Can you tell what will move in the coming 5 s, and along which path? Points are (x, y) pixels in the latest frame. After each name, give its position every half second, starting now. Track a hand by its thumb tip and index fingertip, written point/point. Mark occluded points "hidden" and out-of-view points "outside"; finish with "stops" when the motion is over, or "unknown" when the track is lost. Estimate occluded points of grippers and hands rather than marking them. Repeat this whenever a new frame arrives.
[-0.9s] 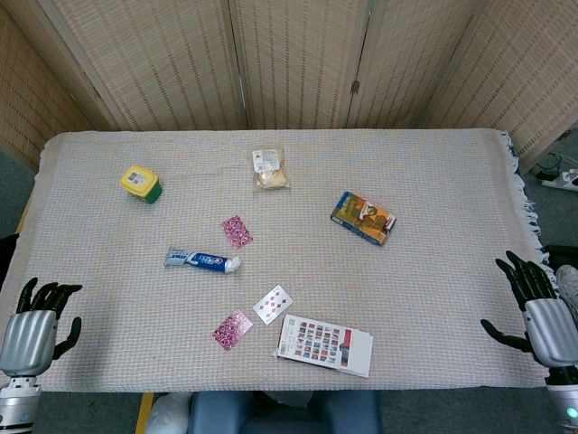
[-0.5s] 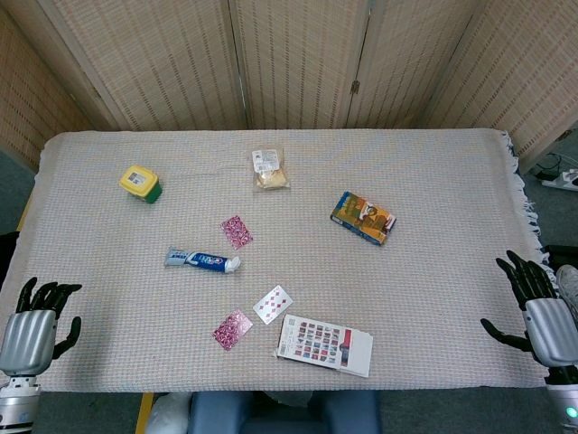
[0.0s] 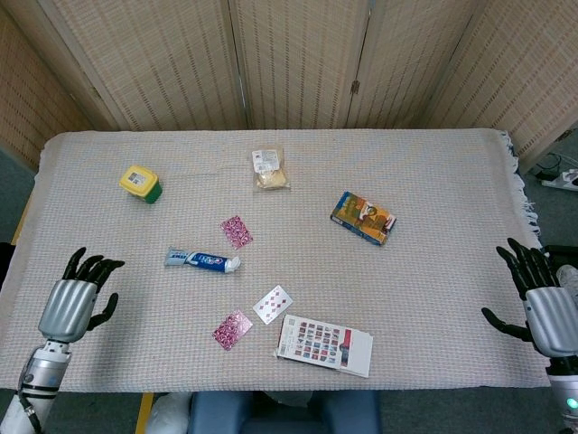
blue toothpaste tube: (201, 260) (201, 260) (201, 260) (201, 260) (201, 259) (202, 258) (215, 271) (238, 290) (250, 298) stops
left robot hand: (116, 295)/(123, 263) (181, 281)/(194, 252) (197, 282)/(207, 249) (197, 274)/(205, 250) (196, 268)/(201, 252) (196, 267)/(198, 253) (209, 280)/(209, 266) (230, 298)/(230, 284) (241, 307)/(241, 291) (240, 307)/(240, 291) (237, 307)/(236, 291)
right robot hand: (483, 309)/(498, 248) (479, 306)/(491, 244) (483, 307)/(496, 245) (484, 307)/(496, 244) (484, 307)/(497, 244) (475, 306)/(485, 243) (417, 301)/(412, 258) (345, 307)/(327, 277) (309, 316)/(288, 286) stops

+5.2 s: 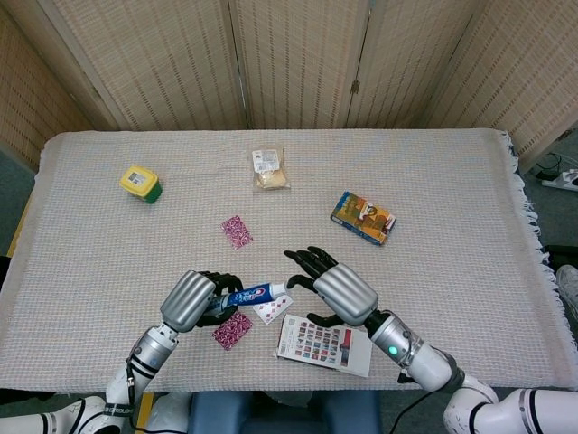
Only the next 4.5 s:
blue toothpaste tube: (245, 297) (248, 298) (254, 298) (256, 298) (255, 298) (251, 297) (241, 290) (213, 273) (195, 274) (191, 277)
left robot hand: (236, 307)/(235, 291) (240, 308)/(238, 292) (246, 308)/(245, 292) (248, 308)/(246, 292) (248, 308)/(246, 292) (245, 307)/(244, 290) (234, 301)/(232, 285) (206, 284)/(203, 269) (182, 282)/(180, 264) (138, 271)/(140, 243)
right robot hand: (308, 316)/(289, 287) (296, 326)/(274, 263) (276, 332)/(256, 263) (272, 328)/(254, 259) (265, 328)/(247, 257) (270, 325)/(253, 253) (302, 312)/(290, 236) (341, 301)/(335, 228) (364, 299)/(360, 231) (417, 295)/(416, 234)

